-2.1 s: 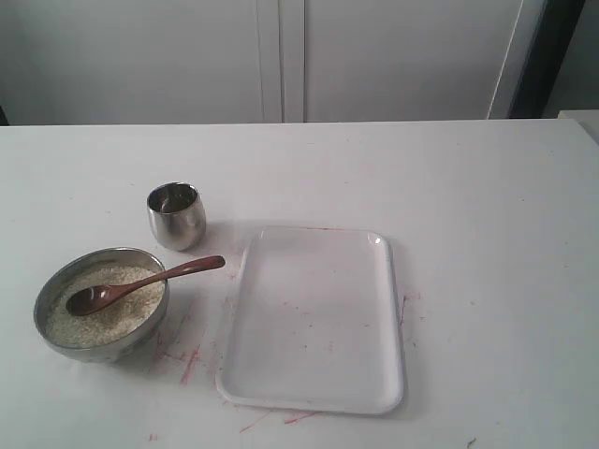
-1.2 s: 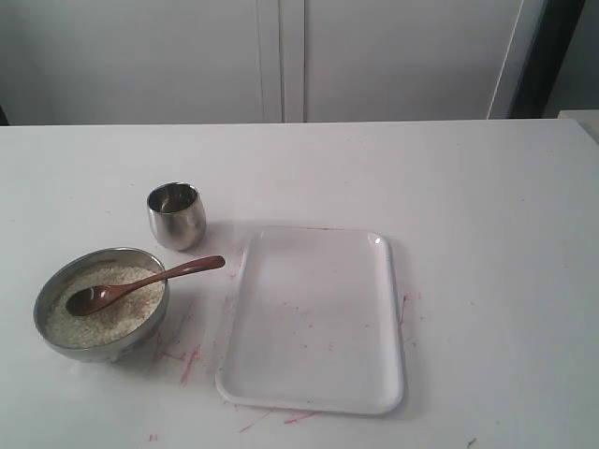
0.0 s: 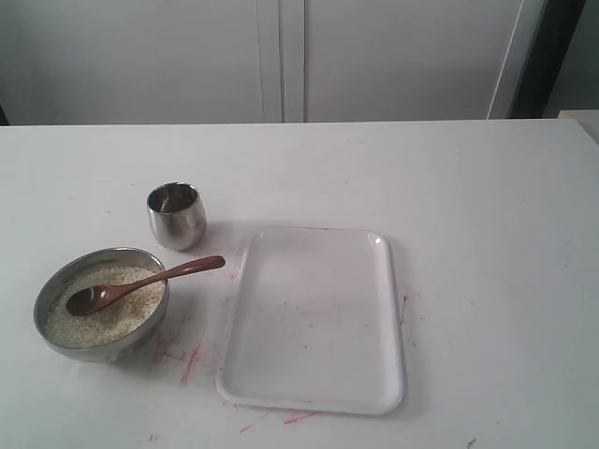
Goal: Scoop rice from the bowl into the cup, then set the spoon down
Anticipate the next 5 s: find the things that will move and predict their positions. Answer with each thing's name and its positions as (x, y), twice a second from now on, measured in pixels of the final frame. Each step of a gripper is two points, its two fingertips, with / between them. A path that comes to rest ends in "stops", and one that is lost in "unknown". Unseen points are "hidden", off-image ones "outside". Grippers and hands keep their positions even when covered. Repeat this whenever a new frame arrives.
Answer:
robot's right gripper: outside outside outside outside (374, 1)/(374, 1) (291, 89)/(291, 89) (244, 106)/(244, 106) (234, 160)/(234, 160) (234, 186)/(237, 151) (247, 196)/(246, 160) (248, 199)/(246, 164)

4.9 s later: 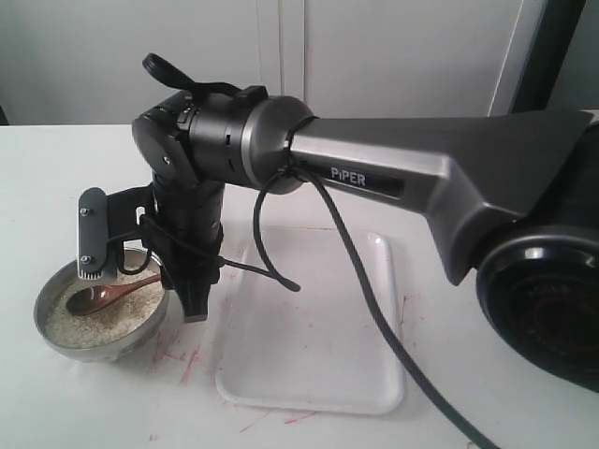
brown wooden spoon: (142, 284) (142, 284) (142, 284) (143, 280) hidden hidden hidden (154, 267) (153, 269) hidden hidden
robot's right gripper: (247, 196)/(245, 161) (247, 195)/(246, 171) (248, 190)/(247, 173) (251, 186)/(250, 172) (266, 142)/(263, 127) (261, 106)/(255, 89) (279, 137)/(272, 120) (270, 161)/(263, 146) (263, 165)/(257, 150) (261, 177)/(257, 161) (260, 167)/(258, 151)

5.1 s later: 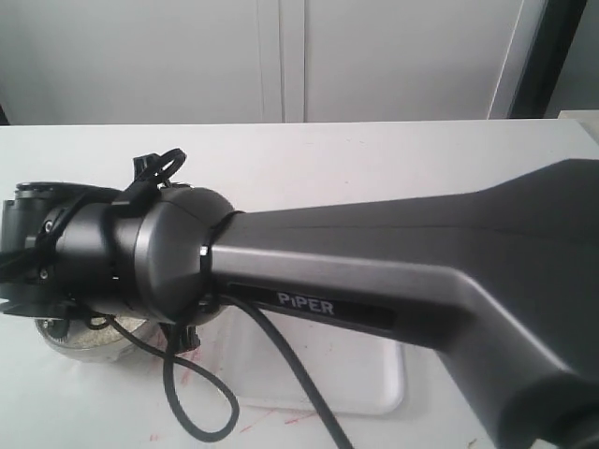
brown wooden spoon: hidden (183, 245) (191, 197) (202, 168) (212, 171) (215, 173) hidden hidden hidden hidden hidden
robot's right gripper: (259, 166)/(257, 150) (275, 163)/(277, 147) (306, 127)/(311, 112) (310, 103)/(316, 89) (314, 79)/(315, 63) (323, 69)/(322, 53) (324, 48)/(320, 32) (318, 66)/(314, 51) (323, 63)/(318, 48) (323, 57)/(318, 42) (319, 55)/(315, 40)

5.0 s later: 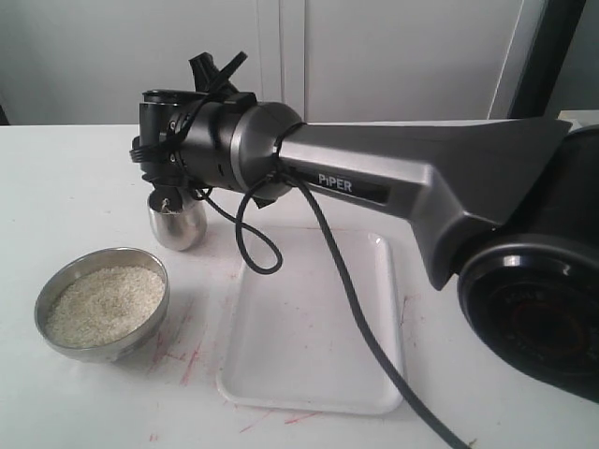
brown wooden spoon: hidden hidden hidden hidden hidden hidden hidden (236, 41) (271, 12) (253, 5) (294, 83)
robot's right gripper: (319, 55)/(315, 40) (322, 51)/(317, 36) (315, 68)/(310, 53) (316, 58)/(312, 43) (317, 65)/(313, 50) (319, 66)/(315, 51) (319, 40)/(322, 23) outside outside outside outside

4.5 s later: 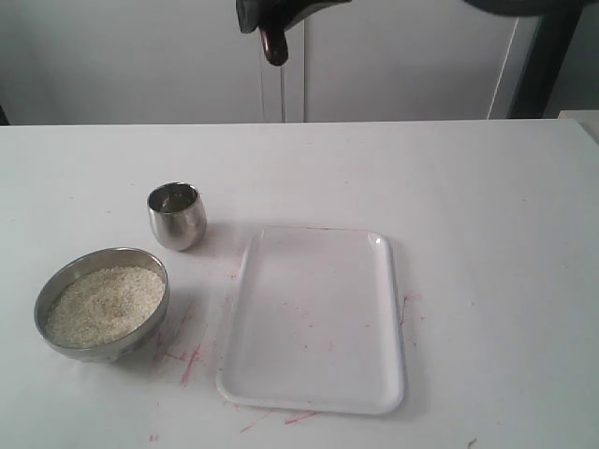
brown wooden spoon: (253, 5) (294, 83) (335, 162) (334, 237) (335, 284) (336, 305) (326, 306) (324, 308) (320, 314) (320, 318) (320, 320)
robot's right gripper: outside outside (415, 94)/(437, 92) (397, 191)/(416, 190) (392, 250)/(408, 245) (390, 256)/(406, 251) (381, 253)/(396, 249) (378, 258)/(393, 254) (375, 267)/(390, 263) (369, 270)/(394, 262) (376, 217)/(377, 217)

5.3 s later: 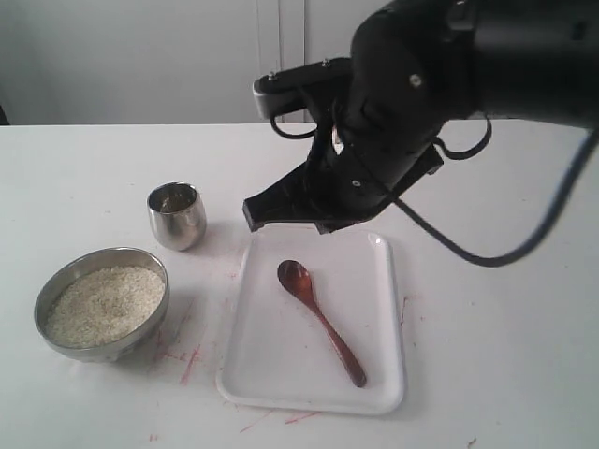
robot's right gripper: (380, 149)/(380, 149) (427, 90)/(427, 90) (523, 70)/(523, 70) outside outside outside (591, 268)/(591, 268) (584, 276)/(584, 276) (584, 276)/(584, 276) outside outside

